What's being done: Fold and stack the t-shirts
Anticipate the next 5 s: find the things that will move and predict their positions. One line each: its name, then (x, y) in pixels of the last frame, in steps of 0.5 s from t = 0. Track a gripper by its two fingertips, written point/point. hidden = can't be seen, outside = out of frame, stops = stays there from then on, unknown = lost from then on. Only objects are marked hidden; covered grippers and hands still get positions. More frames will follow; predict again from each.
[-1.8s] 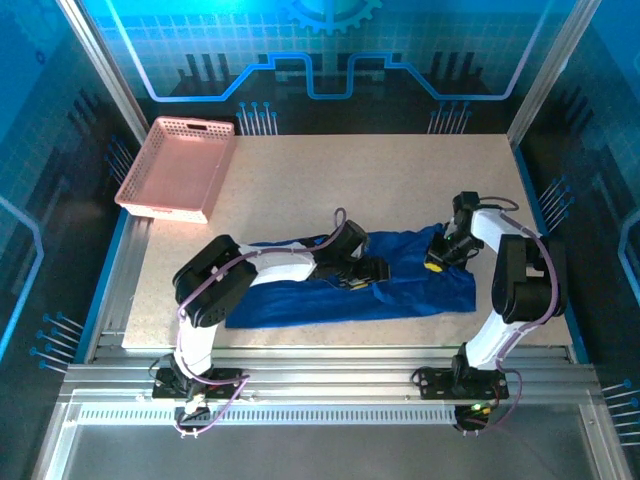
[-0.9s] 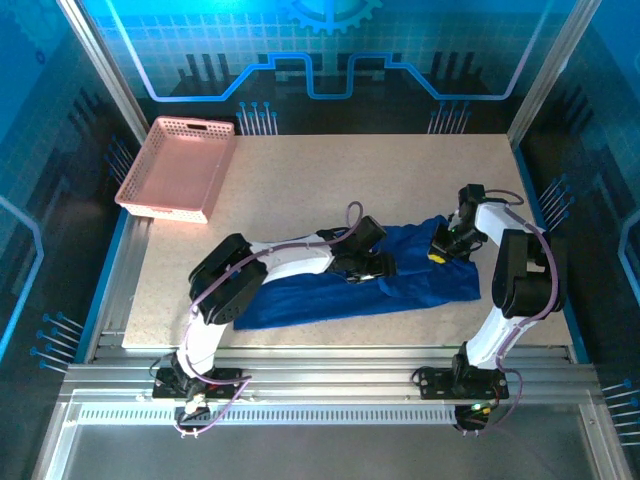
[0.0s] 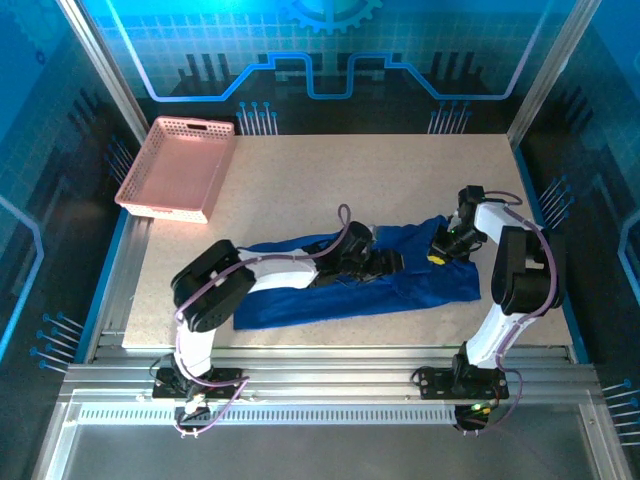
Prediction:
robot's left gripper: (384, 272)/(401, 266) (370, 260)/(388, 253) (368, 279)/(380, 275) (368, 283)/(378, 279) (375, 278)/(383, 275) (379, 277)/(379, 277) (377, 277)/(377, 277) (368, 287)/(368, 287) (352, 289)/(374, 283) (299, 229)/(321, 218) (279, 239)/(299, 227)
robot's right gripper: (431, 259)/(431, 259) (427, 256)/(436, 261) (425, 254)/(440, 263) (424, 278)/(436, 286) (424, 280)/(436, 287) (425, 286)/(432, 291) (429, 288)/(430, 288) (437, 286)/(438, 286) (437, 282)/(449, 289) (431, 220)/(447, 228) (428, 221)/(433, 224)

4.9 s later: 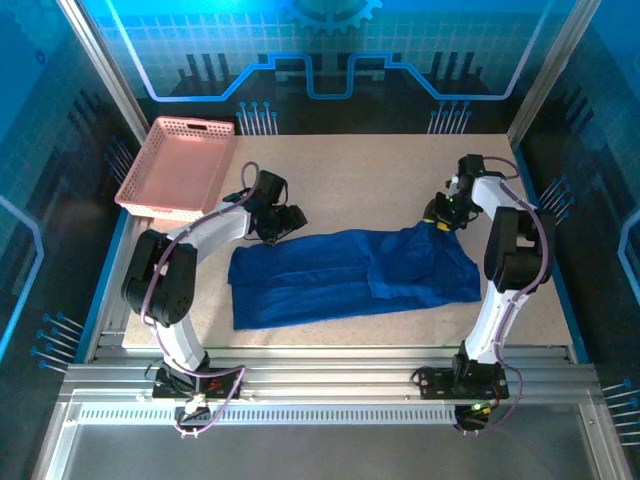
blue t-shirt: (355, 274) (356, 273) (354, 269) (352, 267) (352, 267) (345, 249) (333, 223) (330, 218) (336, 221) (351, 228) (368, 237)
robot's left gripper: (280, 237)/(300, 225) (267, 252)/(283, 243) (262, 248)/(281, 238) (260, 210)/(280, 197) (253, 253)/(270, 243) (247, 268)/(264, 258) (248, 256)/(269, 241) (261, 242)/(278, 233) (267, 257)/(279, 251) (311, 284)/(325, 278) (323, 283)/(343, 272)
robot's right gripper: (426, 220)/(436, 225) (442, 221)/(442, 221) (446, 198)/(452, 203) (437, 196)/(448, 205) (411, 248)/(425, 256) (410, 231)/(422, 238) (374, 157)/(386, 168) (347, 158)/(366, 167) (344, 218)/(364, 226) (381, 216)/(401, 225) (391, 237)/(413, 246)

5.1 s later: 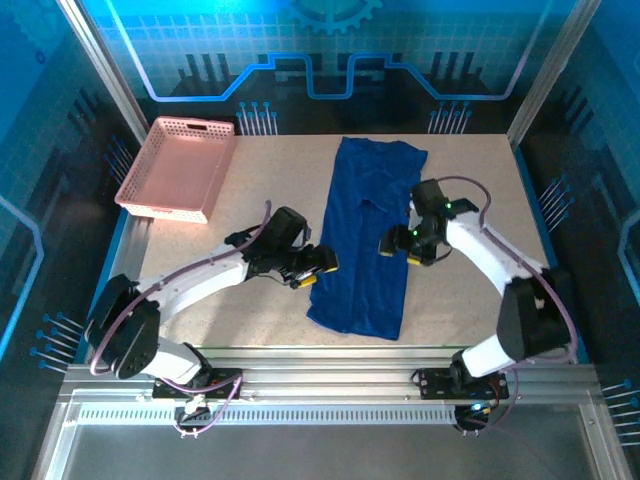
blue t-shirt: (368, 237) (368, 237) (368, 237) (369, 236) (370, 230) (372, 209) (373, 202) stops
robot's left gripper: (316, 280)/(335, 269) (301, 316)/(314, 311) (306, 317)/(314, 313) (322, 310)/(323, 310) (324, 298)/(324, 298) (336, 215)/(336, 214) (335, 200)/(335, 200) (336, 196)/(347, 188) (300, 178)/(315, 166) (312, 250)/(326, 239) (318, 250)/(330, 239)
robot's right gripper: (385, 252)/(408, 259) (391, 326)/(413, 334) (387, 330)/(404, 337) (392, 333)/(393, 333) (391, 312)/(392, 312) (396, 230)/(397, 230) (402, 211)/(403, 211) (397, 196)/(409, 206) (412, 186)/(428, 198) (401, 251)/(417, 265) (399, 249)/(413, 262)

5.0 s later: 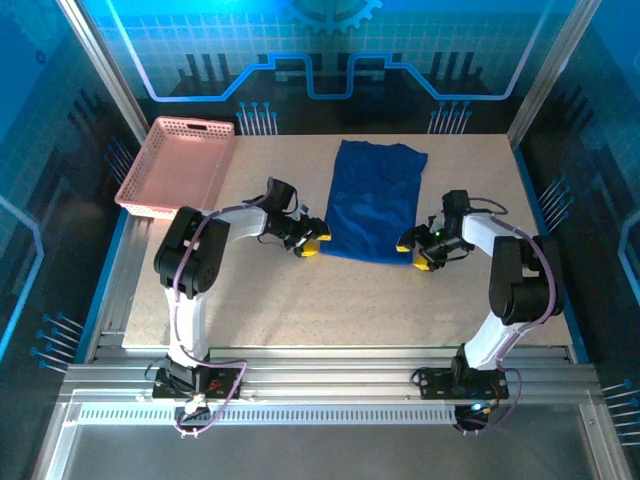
blue t-shirt: (373, 202) (372, 205) (365, 235) (364, 234) (362, 220) stops
robot's left gripper: (318, 250)/(330, 239) (334, 249)/(335, 249) (320, 283)/(320, 283) (326, 237)/(326, 236) (329, 192)/(330, 192) (336, 187)/(339, 183) (314, 144)/(326, 125) (276, 198)/(296, 184) (222, 239)/(251, 226) (196, 240)/(229, 232) (201, 232)/(234, 228)
robot's right gripper: (399, 249)/(413, 262) (403, 258)/(403, 258) (402, 294)/(402, 294) (399, 252)/(399, 253) (407, 210)/(407, 210) (404, 201)/(412, 208) (410, 163)/(427, 180) (385, 236)/(410, 249) (414, 244)/(448, 253) (441, 250)/(476, 258) (431, 230)/(465, 233)

